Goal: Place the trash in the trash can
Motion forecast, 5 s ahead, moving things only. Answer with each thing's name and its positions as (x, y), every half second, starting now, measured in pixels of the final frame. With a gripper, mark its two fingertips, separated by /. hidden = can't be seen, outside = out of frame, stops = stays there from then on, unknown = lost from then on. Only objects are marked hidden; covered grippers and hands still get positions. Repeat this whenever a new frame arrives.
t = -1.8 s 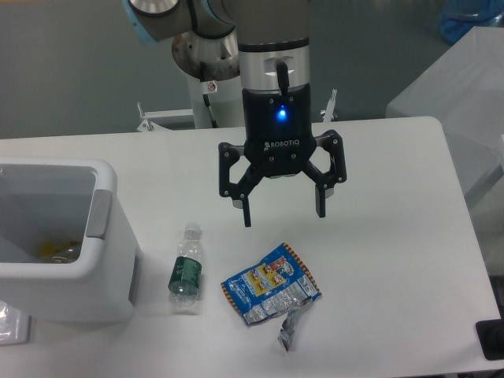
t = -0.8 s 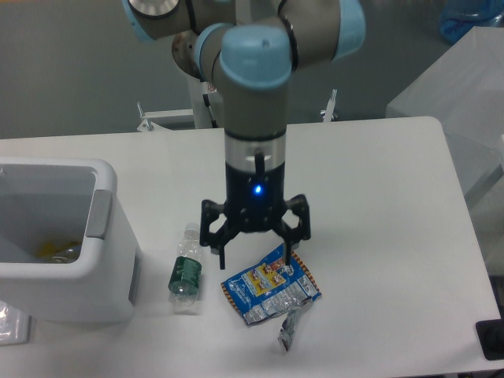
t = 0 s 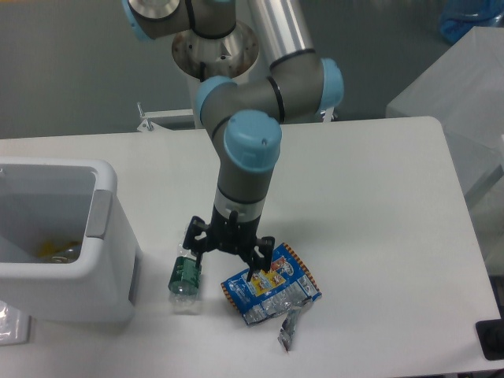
gripper: (246, 276)/(199, 262) (237, 292)/(192, 277) (224, 293)/(181, 277) (215, 300)/(172, 284) (206, 300)/(164, 286) (200, 299)/(159, 285) (202, 300)/(161, 286) (200, 301)/(162, 287) (204, 300)/(167, 287) (202, 302)/(166, 290) (199, 301)/(167, 290)

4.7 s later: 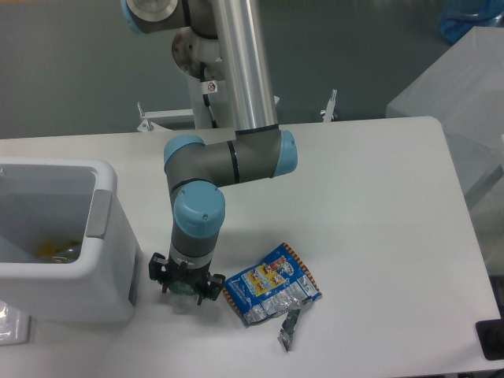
clear plastic bottle with green label: (187, 268) (187, 268) (187, 268) (187, 268) (187, 267) (187, 266) (190, 275) (198, 294) (203, 289) (140, 255) (28, 215)
gripper: (200, 301)/(167, 290) (198, 301)/(168, 291) (197, 300)/(169, 291) (197, 300)/(169, 291) (195, 300)/(170, 291) (196, 301)/(170, 292) (198, 305)/(173, 293) (205, 344)/(171, 336) (218, 348)/(175, 345) (176, 297)/(124, 287) (25, 271)/outside

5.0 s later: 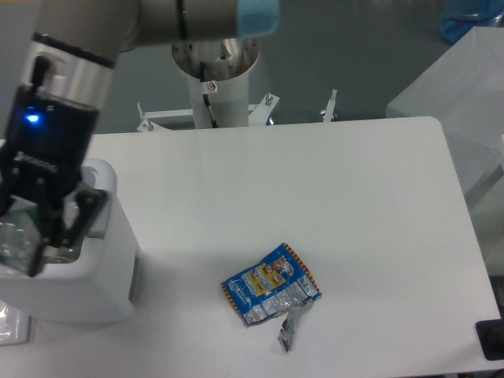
clear plastic bottle with green label: (28, 215) (6, 213) (31, 235) hidden hidden hidden hidden hidden hidden hidden hidden
blue snack wrapper: (272, 287) (272, 287) (272, 287) (272, 287) (272, 287) (272, 287) (272, 287) (272, 287) (272, 287) (271, 287) (281, 299)
gripper: (25, 271)/outside outside outside (38, 246)/outside (245, 254)/(182, 248) (321, 283)/(270, 281) (332, 309)/(287, 308) (328, 318)/(285, 318) (312, 322)/(282, 322) (297, 322)/(292, 321) (308, 315)/(305, 315)

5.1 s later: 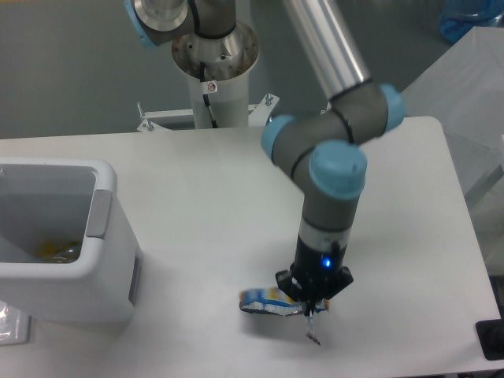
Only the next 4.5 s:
blue snack wrapper: (284, 303) (285, 290) (233, 243) (124, 199) (51, 183) (14, 173) (45, 194) (49, 225) (46, 243) (46, 238)
gripper: (313, 312)/(310, 313) (294, 290)/(290, 290) (223, 214)/(218, 212) (83, 166)/(76, 163) outside outside outside outside (28, 218)/outside (107, 255)/(38, 217)

